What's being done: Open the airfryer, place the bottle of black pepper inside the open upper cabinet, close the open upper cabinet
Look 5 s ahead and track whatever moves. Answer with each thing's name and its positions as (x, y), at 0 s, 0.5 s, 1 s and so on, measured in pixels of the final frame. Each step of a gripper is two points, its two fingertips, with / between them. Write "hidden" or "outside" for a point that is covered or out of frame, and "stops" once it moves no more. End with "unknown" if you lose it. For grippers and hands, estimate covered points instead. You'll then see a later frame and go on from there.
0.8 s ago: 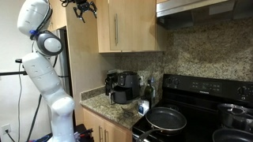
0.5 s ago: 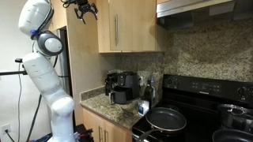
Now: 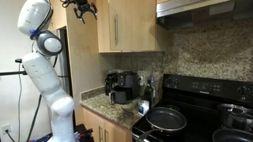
gripper: (86, 23)/(97, 19) (87, 24)/(99, 23) (89, 22)/(102, 20) (102, 17)/(115, 15) (106, 18)/(119, 17) (117, 19)/(128, 18) (117, 19)/(127, 18) (109, 26)/(119, 26) (107, 29)/(117, 26) (110, 31)/(119, 29) (115, 34)/(124, 32)

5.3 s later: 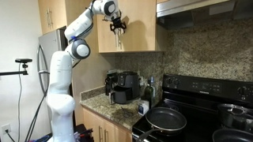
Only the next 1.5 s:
gripper: (116, 34)/(124, 33) (113, 33)/(121, 31) (114, 27)/(122, 22) (118, 34)/(126, 31)

